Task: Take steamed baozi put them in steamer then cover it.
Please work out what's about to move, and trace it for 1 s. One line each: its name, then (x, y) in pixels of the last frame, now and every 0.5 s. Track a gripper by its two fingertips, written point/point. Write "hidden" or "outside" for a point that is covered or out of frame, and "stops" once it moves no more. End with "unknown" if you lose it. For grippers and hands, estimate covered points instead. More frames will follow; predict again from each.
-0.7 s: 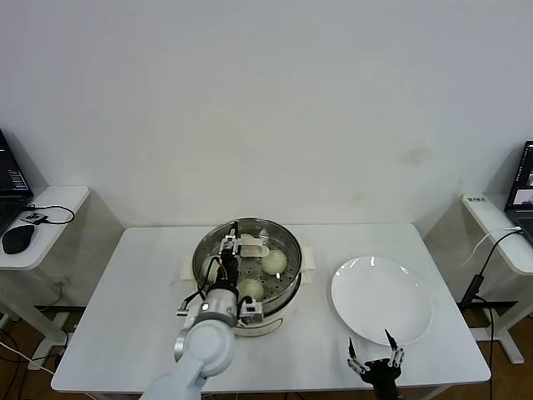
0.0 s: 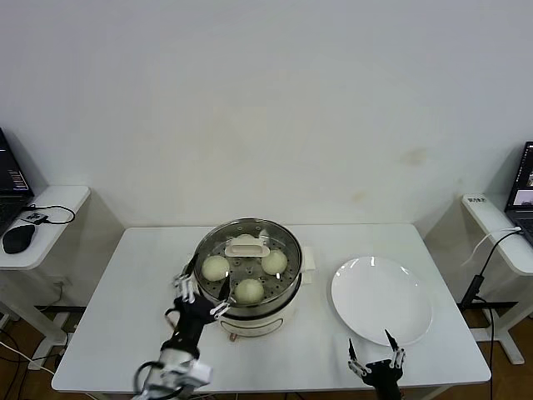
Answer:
robot's left gripper: (199, 253)/(229, 274) (140, 301)/(183, 305) (123, 342)/(164, 339)
robot's right gripper: (386, 331)/(352, 339) (382, 334)/(348, 344) (370, 336)/(336, 347)

